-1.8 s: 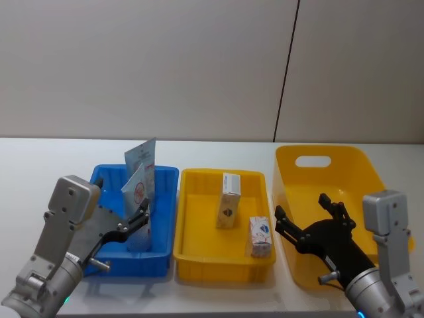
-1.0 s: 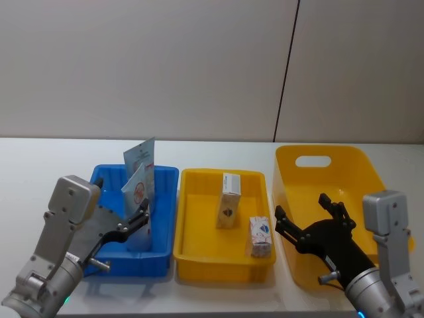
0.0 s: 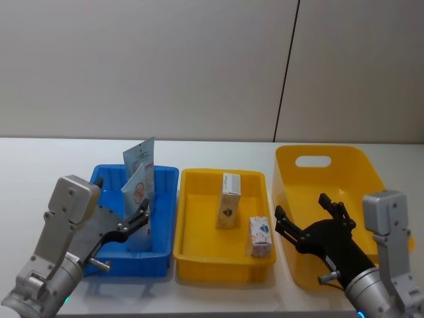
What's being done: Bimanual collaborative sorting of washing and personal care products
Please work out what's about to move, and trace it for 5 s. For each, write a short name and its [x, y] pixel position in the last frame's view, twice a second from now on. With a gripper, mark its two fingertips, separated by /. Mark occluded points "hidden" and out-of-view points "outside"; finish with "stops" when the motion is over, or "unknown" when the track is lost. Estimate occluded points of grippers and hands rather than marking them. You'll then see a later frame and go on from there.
blue and white cleanser tube with red round logo: [137, 209] [137, 209] [137, 209] [137, 209] [137, 209] [137, 209] [137, 209] [137, 209] [139, 200] [144, 186] [148, 171]
robot's left gripper: [103, 180]/[145, 202] [105, 183]/[147, 204] [103, 197]/[144, 215] [100, 202]/[139, 216] [102, 205]/[139, 215] [112, 204]/[147, 213] [121, 201]/[153, 209] [126, 201]/[153, 208] [134, 202]/[146, 206] [138, 193]/[148, 196] [148, 164]/[158, 168]

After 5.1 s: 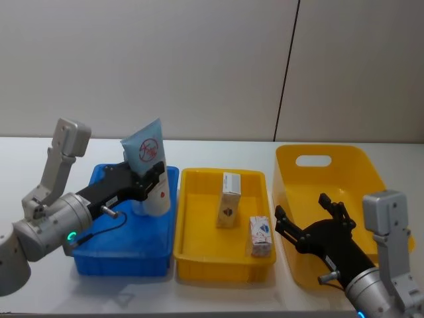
blue and white cleanser tube with red round logo: [149, 168] [160, 168] [170, 167] [181, 167] [181, 167] [181, 167] [181, 168] [181, 169] [180, 170] [197, 167] [250, 152]
robot's left gripper: [152, 160]/[161, 165] [175, 158]/[183, 164] [185, 159]/[193, 165] [188, 159]/[195, 166] [189, 159]/[196, 166] [189, 159]/[196, 166] [189, 160]/[196, 166] [188, 160]/[196, 166] [188, 157]/[200, 168] [182, 153]/[206, 173] [181, 152]/[206, 174]
robot's right gripper: [278, 207]/[320, 195] [278, 207]/[320, 195] [272, 209]/[314, 195] [246, 219]/[285, 198] [213, 224]/[249, 196] [189, 215]/[224, 186] [164, 209]/[199, 180] [159, 202]/[184, 181] [158, 200]/[178, 183] [169, 196]/[190, 180] [216, 178]/[237, 165]

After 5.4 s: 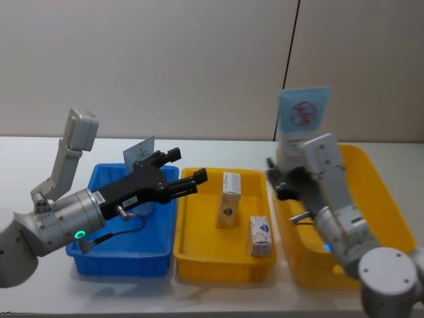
blue and white cleanser tube with red round logo: [299, 138] [345, 152] [382, 164] [383, 171] [361, 207] [331, 209] [325, 210] stops
robot's left gripper: [181, 152]/[206, 174] [181, 152]/[206, 174] [181, 152]/[206, 174] [181, 152]/[206, 174] [181, 152]/[206, 174] [181, 152]/[206, 174] [181, 152]/[206, 174] [180, 153]/[206, 174] [168, 164]/[198, 186] [151, 173]/[184, 195] [130, 179]/[168, 201]
robot's right gripper: [269, 159]/[292, 148] [338, 167]/[362, 158] [352, 188]/[375, 180] [354, 196]/[376, 188] [346, 201]/[385, 187] [345, 202]/[387, 188] [340, 194]/[382, 180] [329, 176]/[371, 162] [299, 193]/[341, 179] [278, 207]/[321, 194] [278, 207]/[320, 194]

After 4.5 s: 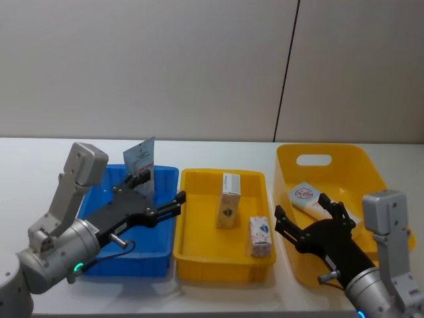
robot's left gripper: [151, 173]/[184, 195] [130, 179]/[168, 201] [110, 180]/[151, 202] [103, 180]/[145, 202] stops
robot's right gripper: [278, 207]/[321, 194] [278, 207]/[320, 194] [277, 213]/[319, 199] [269, 233]/[310, 219] [255, 247]/[295, 232] [244, 250]/[284, 236] [242, 249]/[282, 237] [235, 245]/[276, 235] [231, 244]/[271, 235] [231, 241]/[268, 233] [239, 238]/[258, 234]

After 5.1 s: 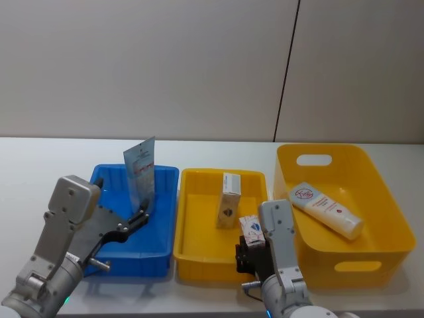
pink and white patterned soap box: [252, 237] [248, 222] [279, 185] [310, 148] [344, 151] [364, 183] [364, 227] [355, 248] [346, 250] [340, 251] [340, 251]
robot's right gripper: [241, 238]/[257, 235] [238, 223]/[254, 220] [244, 170]/[261, 169] [299, 122]/[315, 124] [343, 135]/[361, 138] [357, 172]/[375, 174] [357, 200]/[380, 201] [349, 209]/[392, 209] [348, 193]/[392, 194] [350, 158]/[396, 162] [352, 139]/[398, 145]

